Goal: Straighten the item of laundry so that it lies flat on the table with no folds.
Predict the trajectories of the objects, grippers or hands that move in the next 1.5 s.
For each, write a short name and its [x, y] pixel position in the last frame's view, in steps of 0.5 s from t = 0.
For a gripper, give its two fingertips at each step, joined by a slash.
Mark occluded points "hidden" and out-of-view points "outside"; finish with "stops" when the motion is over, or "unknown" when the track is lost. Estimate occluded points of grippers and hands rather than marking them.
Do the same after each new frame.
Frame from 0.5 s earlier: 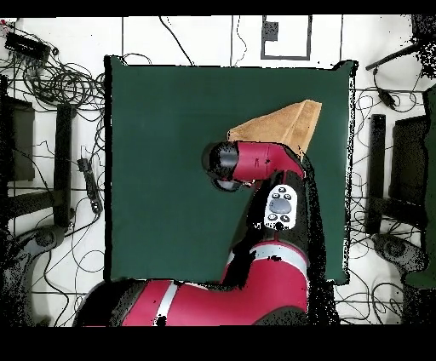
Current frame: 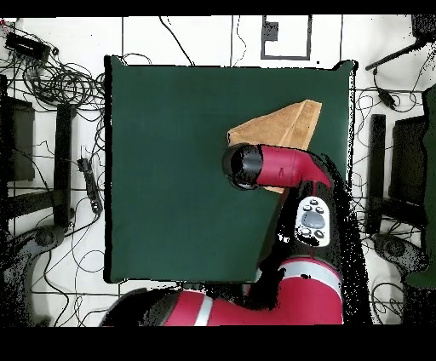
gripper: [256, 165]/[268, 172] [266, 159]/[278, 166] [270, 161]/[282, 168] [273, 166]/[284, 173]

